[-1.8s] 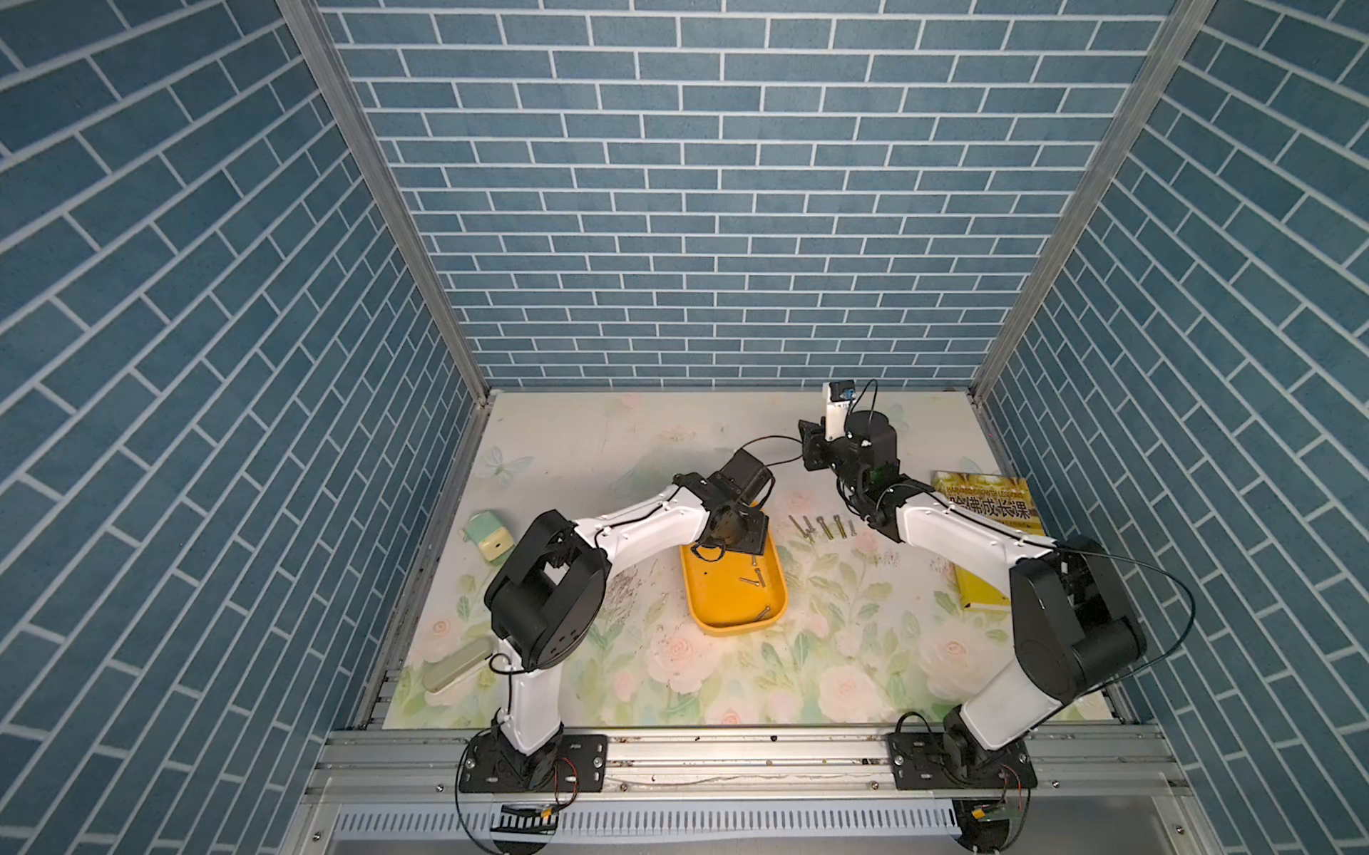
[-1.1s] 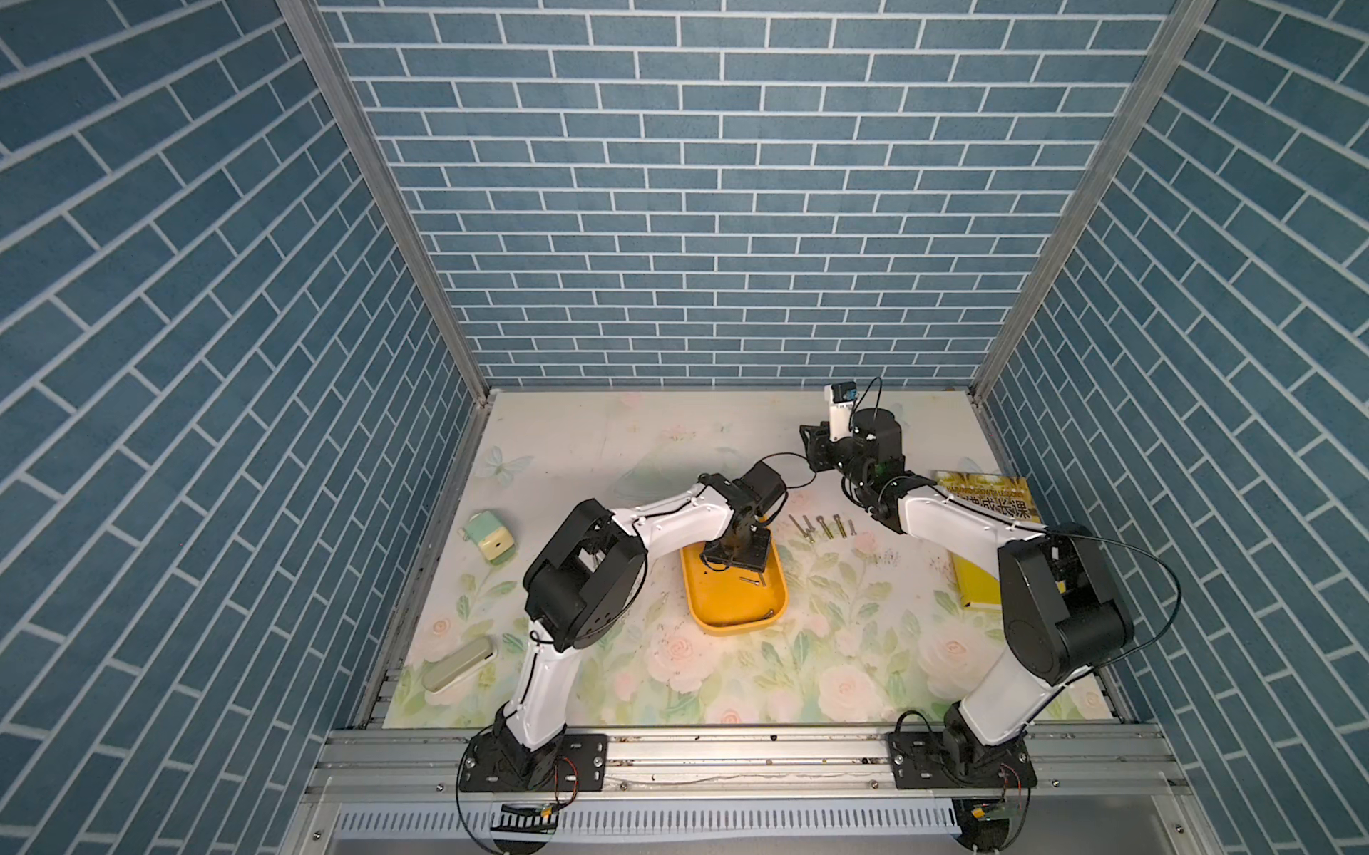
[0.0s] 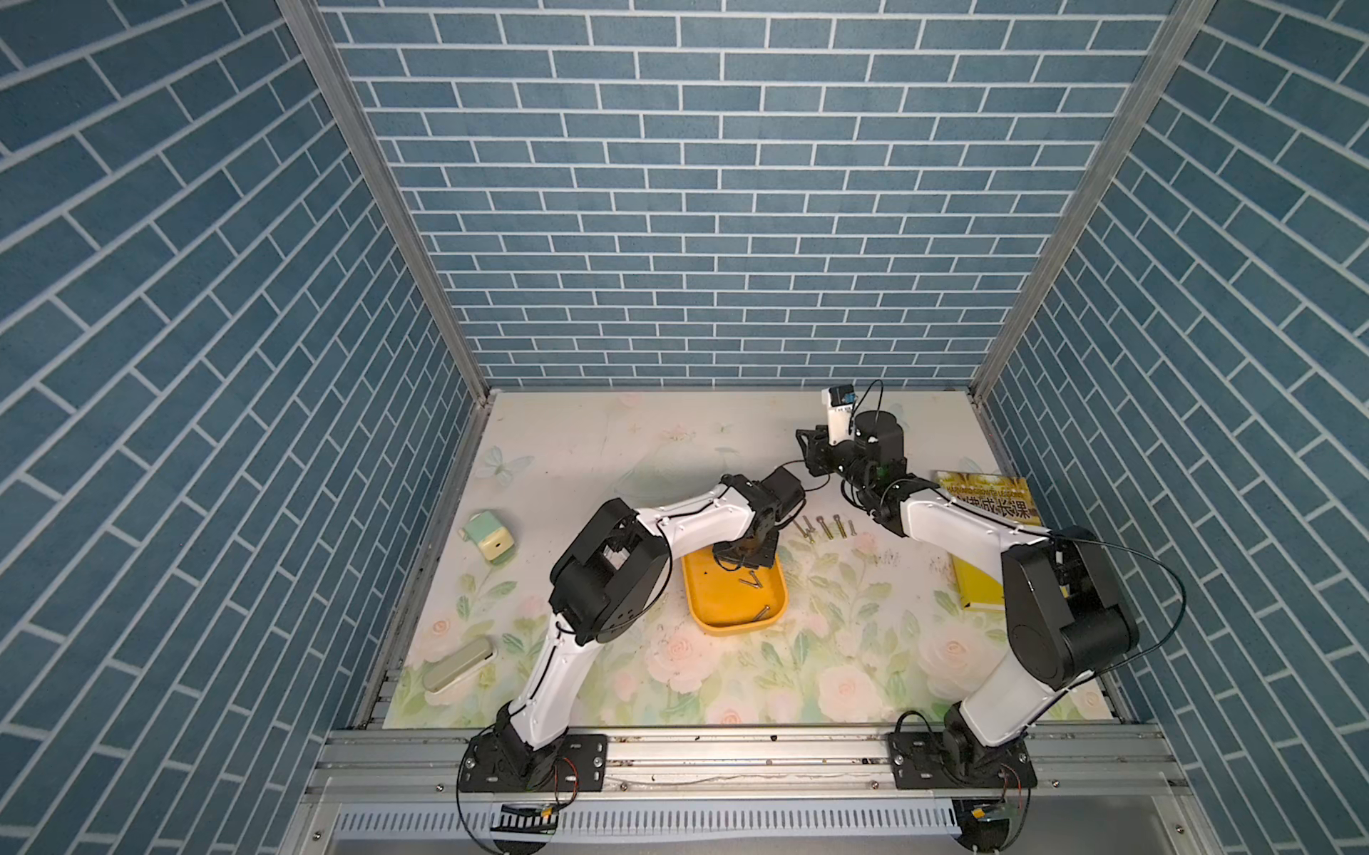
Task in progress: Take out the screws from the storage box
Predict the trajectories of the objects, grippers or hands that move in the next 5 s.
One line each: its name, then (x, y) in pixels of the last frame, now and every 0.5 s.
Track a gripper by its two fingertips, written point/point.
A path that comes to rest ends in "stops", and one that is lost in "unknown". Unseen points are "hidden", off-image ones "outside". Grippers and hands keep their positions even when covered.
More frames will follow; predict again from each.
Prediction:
robot's left gripper: (741, 559)/(747, 561) (743, 555)/(747, 556) (741, 516)/(746, 517) (684, 517)/(689, 517) (631, 578)/(635, 577) (632, 572)/(636, 571) (617, 568)/(640, 558) (619, 468)/(657, 450) (612, 482)/(666, 459) (630, 495)/(685, 484) (615, 496)/(667, 481)
robot's right gripper: (797, 432)/(816, 429) (796, 435)/(814, 431) (806, 458)/(823, 454) (781, 499)/(797, 492) (742, 533)/(757, 522) (734, 549)/(750, 537) (733, 552)/(751, 538) (726, 545)/(742, 531) (735, 566)/(753, 549) (735, 574)/(748, 554) (745, 579)/(758, 559)

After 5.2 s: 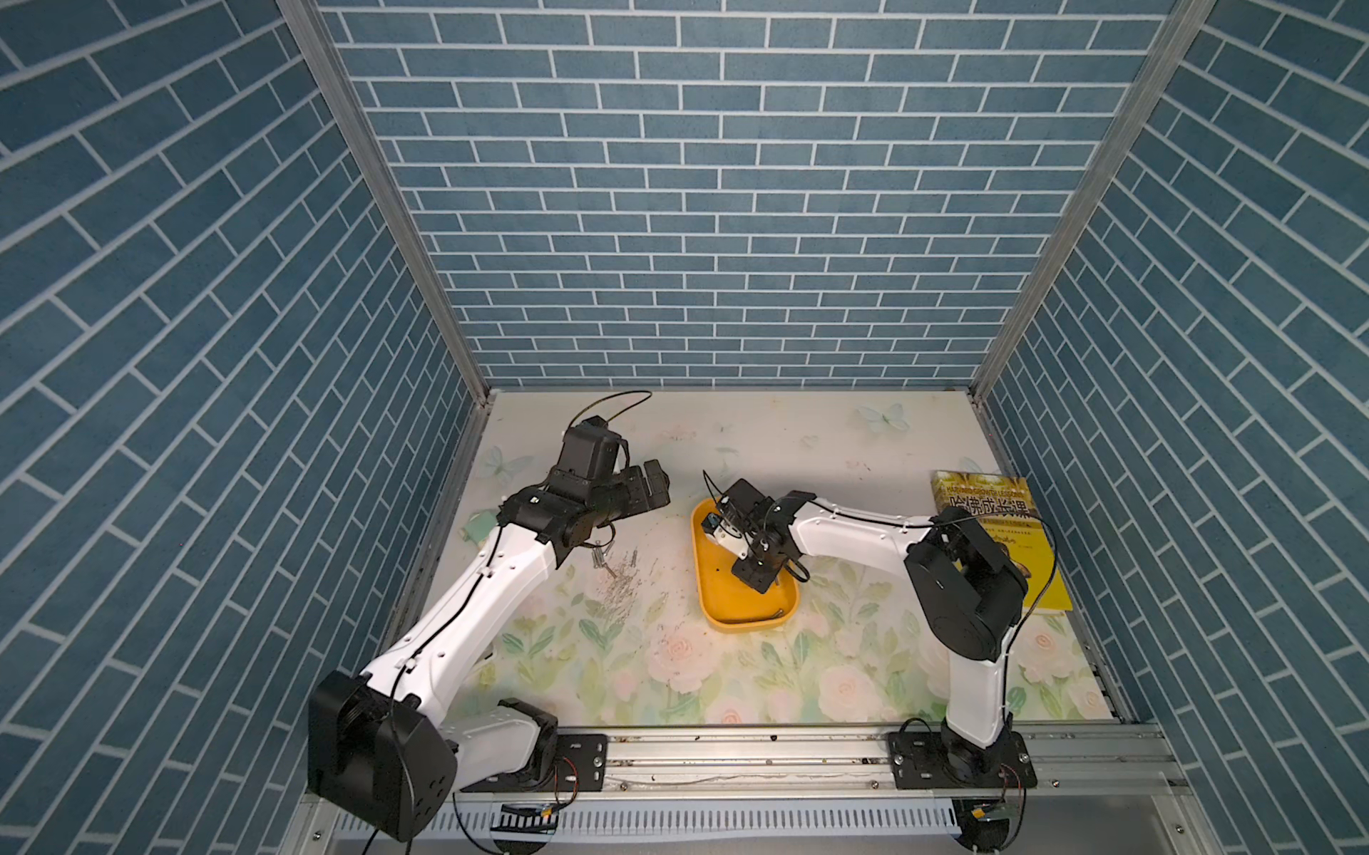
robot's left gripper: (616, 495)/(667, 480) (617, 489)/(667, 473) (617, 488)/(668, 474) (624, 489)/(674, 477) (701, 512)/(748, 508) (739, 542)/(781, 531) (747, 563)/(786, 551) (743, 576)/(781, 567) (752, 577)/(785, 568) (762, 576)/(778, 572) (772, 575)/(773, 575)
robot's right gripper: (748, 581)/(760, 563) (757, 580)/(766, 566) (761, 571)/(762, 570) (754, 538)/(755, 537) (812, 500)/(813, 500) (831, 510)/(832, 510) (825, 526)/(826, 525) (816, 534)/(830, 531) stops

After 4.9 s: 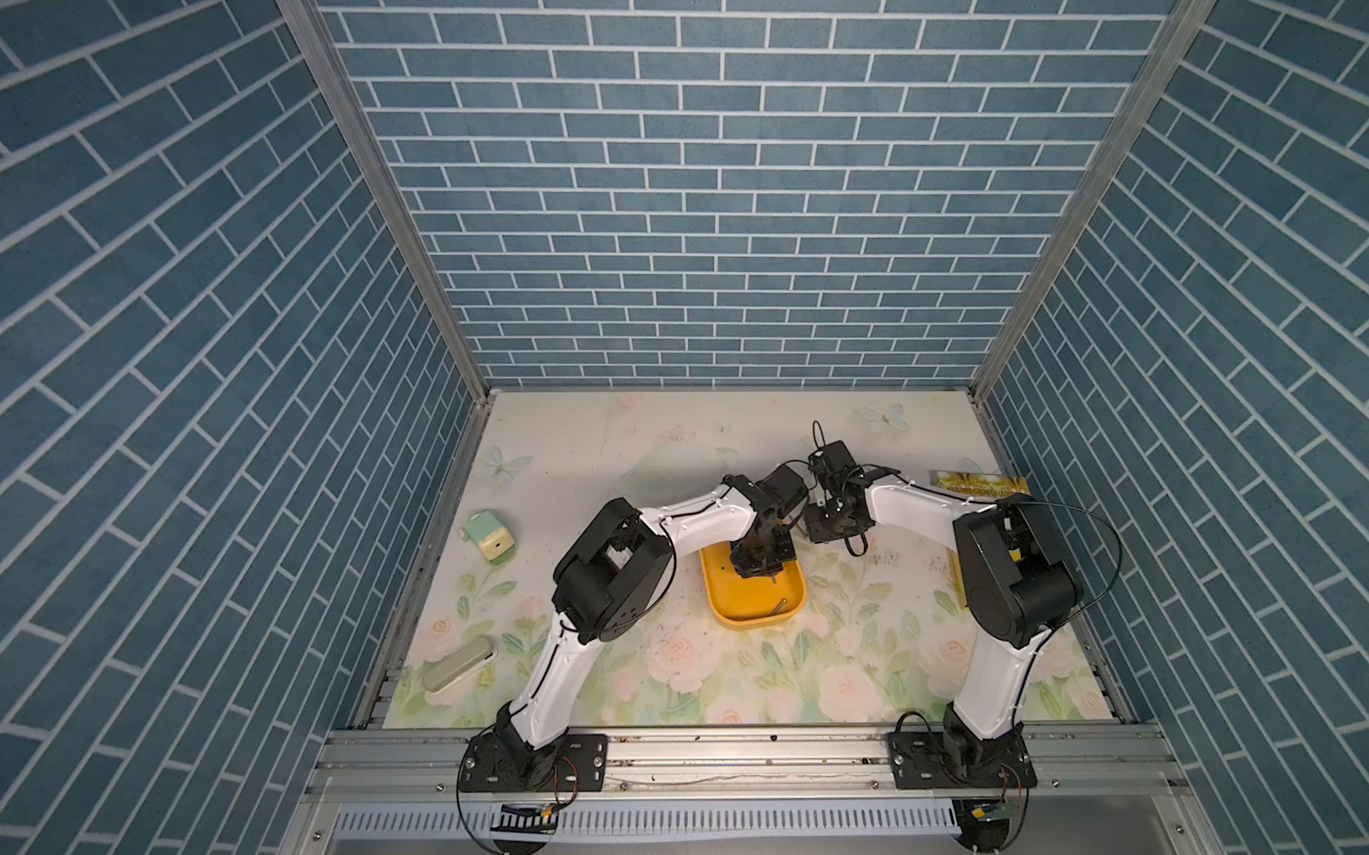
small metal screw: (774, 575) (774, 573) hidden hidden hidden hidden (644, 541) stops
robot's left gripper: (771, 576)/(773, 575) (767, 563)/(769, 563) (717, 500)/(718, 500) (644, 535)/(646, 535) (642, 542)/(644, 541) (615, 528)/(664, 512) (535, 498)/(585, 475) (512, 495)/(561, 473) (502, 507)/(554, 487) (518, 500)/(571, 487) (520, 513)/(575, 503)
robot's right gripper: (812, 532)/(829, 529) (806, 510)/(824, 506) (817, 480)/(840, 475) (867, 477)/(901, 476) (885, 497)/(938, 504) (907, 496)/(965, 510) (908, 509)/(965, 516) (904, 503)/(957, 506) stops

